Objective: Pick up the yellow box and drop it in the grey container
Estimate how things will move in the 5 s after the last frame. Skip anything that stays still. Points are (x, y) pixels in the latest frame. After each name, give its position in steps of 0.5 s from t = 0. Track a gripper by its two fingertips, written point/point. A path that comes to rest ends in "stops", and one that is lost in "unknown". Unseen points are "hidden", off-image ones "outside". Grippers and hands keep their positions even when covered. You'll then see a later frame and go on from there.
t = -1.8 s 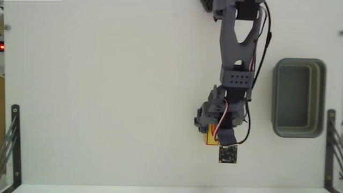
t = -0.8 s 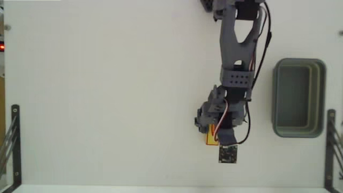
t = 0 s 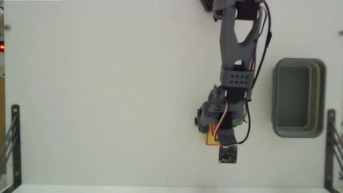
yellow box: (213, 127) (214, 125) (215, 127) (218, 133) (227, 133) (236, 132) (248, 130) (268, 123) (288, 113) (297, 105) (301, 105)
gripper: (220, 134)/(220, 128) (220, 133)/(220, 127) (222, 135)/(222, 128) (227, 142)/(227, 135) (229, 143)/(229, 136) (237, 143)/(237, 136) (258, 139)/(257, 131) (282, 129)/(280, 122) (302, 118)/(299, 111) (312, 108)/(308, 102) (317, 107)/(312, 101)

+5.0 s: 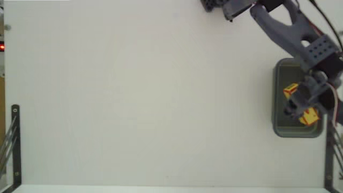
yellow box: (301, 105) (301, 105) (306, 100) (307, 99) (307, 99) (307, 99) (307, 99) (307, 99) (300, 99) (289, 97) (290, 97)
gripper: (317, 107)/(312, 101) (317, 107)/(312, 101) (319, 106)/(287, 65) stops

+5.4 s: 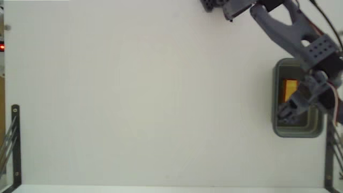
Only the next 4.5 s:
gripper: (319, 106)/(287, 65) (313, 105)/(283, 63) (295, 105)/(271, 61) (271, 101)/(255, 55) (251, 92)/(243, 47) (236, 84)/(235, 40) (233, 81)/(233, 37) stops

